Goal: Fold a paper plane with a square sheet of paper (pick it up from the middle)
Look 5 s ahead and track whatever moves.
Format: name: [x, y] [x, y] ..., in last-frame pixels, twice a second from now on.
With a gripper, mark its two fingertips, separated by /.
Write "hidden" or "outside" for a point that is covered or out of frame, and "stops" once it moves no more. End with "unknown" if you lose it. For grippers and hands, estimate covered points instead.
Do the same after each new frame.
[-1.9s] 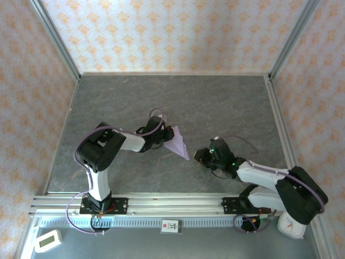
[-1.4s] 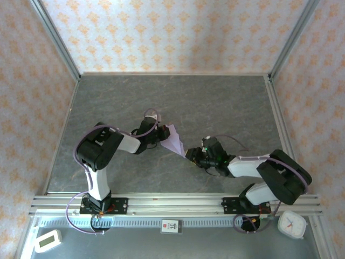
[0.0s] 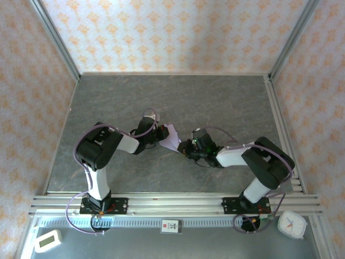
folded purple paper: [172, 140] [193, 112] [198, 112] [192, 130] [190, 138] [190, 138] [189, 139] [186, 142] [183, 147] [181, 149] [179, 149]
robot's left gripper: [168, 131]/[168, 131] [152, 120]/[152, 120] [147, 120]/[147, 120] [144, 123]/[145, 123] [146, 122]/[147, 122] [185, 133]/[185, 133] [197, 139]/[197, 139] [188, 141]/[188, 141] [183, 151]/[183, 151] stops
robot's right gripper: [178, 148]/[179, 149] [190, 126]/[190, 126] [209, 129]/[209, 129] [186, 153]/[190, 150] [168, 140]/[181, 137] [209, 135]/[219, 139] [209, 139]/[216, 143] [201, 144]/[206, 148] [194, 145]/[199, 149] [188, 147]/[192, 149] [188, 145]/[193, 149]

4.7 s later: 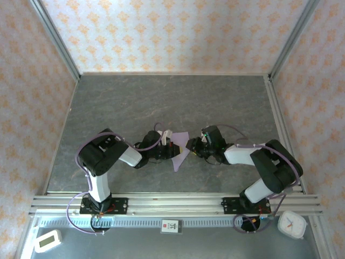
folded purple paper: [180, 148] [179, 149] [177, 149] [175, 148] [175, 148] [175, 148] [173, 150] stops
robot's left gripper: [182, 151]/[182, 150] [180, 150]/[180, 150] [180, 151]/[180, 151] [180, 149]/[180, 149] [178, 138]/[178, 138] [177, 146]/[178, 146] [172, 151]/[172, 151] stops
robot's right gripper: [186, 146]/[190, 149] [188, 145]/[193, 148] [182, 148]/[186, 150] [183, 144]/[185, 145] [187, 147]/[193, 151] [185, 147]/[191, 150] [184, 149]/[190, 153] [178, 146]/[183, 149] [178, 146]/[183, 150] [178, 149]/[182, 151] [178, 148]/[178, 148]

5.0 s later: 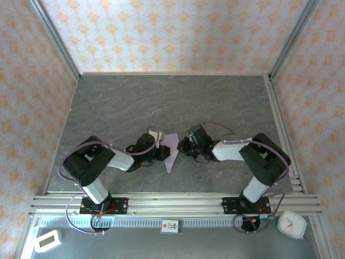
folded purple paper: [171, 151] [176, 151] [180, 151] [179, 151] [178, 151] [178, 152] [180, 156] [179, 157] [177, 157] [174, 156] [171, 156]
robot's left gripper: [171, 151]/[171, 151] [173, 148]/[178, 149] [180, 156]/[188, 161] [179, 156]/[187, 161] [183, 156]/[183, 157] [175, 158]/[175, 158] [176, 162]/[177, 162] [174, 165]/[174, 165] [173, 163]/[173, 163] [169, 164]/[169, 164] [163, 162]/[164, 162]
robot's right gripper: [178, 148]/[178, 148] [184, 148]/[184, 148] [188, 150]/[188, 150] [188, 150]/[188, 150] [187, 146]/[190, 149] [196, 136]/[200, 140] [182, 126]/[185, 126] [181, 136]/[181, 136] [178, 142]/[178, 142] stops

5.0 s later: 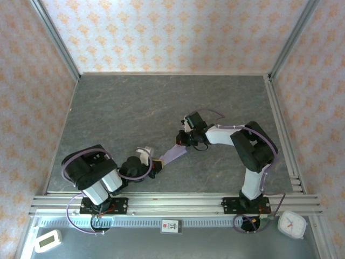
robot's left gripper: [163, 162]/[164, 162] [164, 160]/[164, 160] [167, 159]/[168, 159] [168, 158]/[168, 158] [168, 158]/[168, 158] [168, 158]/[168, 158] [168, 158]/[168, 158] [164, 154]/[165, 154] [172, 160]/[172, 160] [171, 159]/[172, 159] [165, 164]/[165, 164]
robot's right gripper: [177, 142]/[177, 142] [177, 142]/[177, 142] [183, 132]/[183, 132] [174, 148]/[174, 148] [170, 152]/[170, 152] [169, 153]/[169, 153] stops

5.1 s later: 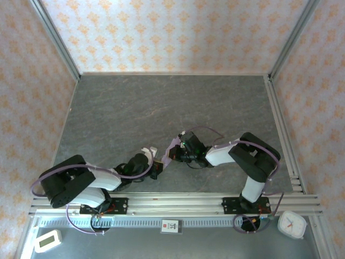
folded purple paper: [170, 153] [170, 153] [170, 153] [170, 153] [170, 152] [169, 151] [169, 149] [172, 146] [175, 141] [177, 143] [176, 146]
robot's left gripper: [164, 164]/[164, 164] [168, 163]/[168, 163] [167, 163]/[167, 163] [165, 164]/[166, 164] [165, 164]/[166, 164] [165, 164]/[166, 164] [167, 164]/[167, 164] [167, 164]/[167, 164] [168, 163]/[168, 163] [176, 155]/[176, 155] [176, 159]/[176, 159]
robot's right gripper: [169, 155]/[169, 155] [169, 155]/[169, 155] [169, 155]/[169, 155] [170, 153]/[170, 153] [170, 158]/[170, 158] [165, 158]/[165, 158] [168, 153]/[168, 153] [171, 147]/[171, 147] [177, 139]/[177, 139] [176, 144]/[176, 144] [176, 147]/[176, 147]

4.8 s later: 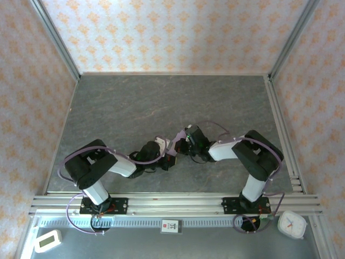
folded purple paper: [176, 146] [176, 147] [178, 144] [178, 147] [174, 152] [177, 152] [179, 152] [180, 152] [180, 153] stops
robot's left gripper: [176, 159]/[177, 159] [176, 159]/[176, 159] [176, 159]/[176, 159] [173, 159]/[173, 160] [175, 155]/[175, 156] [179, 155]/[179, 155] [180, 155]/[180, 155] [181, 154]/[181, 155] [181, 154]/[181, 154] [178, 149]/[182, 151] [168, 151]/[172, 151]
robot's right gripper: [176, 147]/[176, 147] [176, 141]/[178, 141] [177, 134]/[182, 137] [182, 141]/[182, 141] [177, 147]/[177, 148] [177, 142]/[180, 144] [176, 138]/[182, 142] [178, 133]/[184, 138] [184, 127]/[190, 132] [204, 128]/[210, 133] [207, 147]/[208, 148]

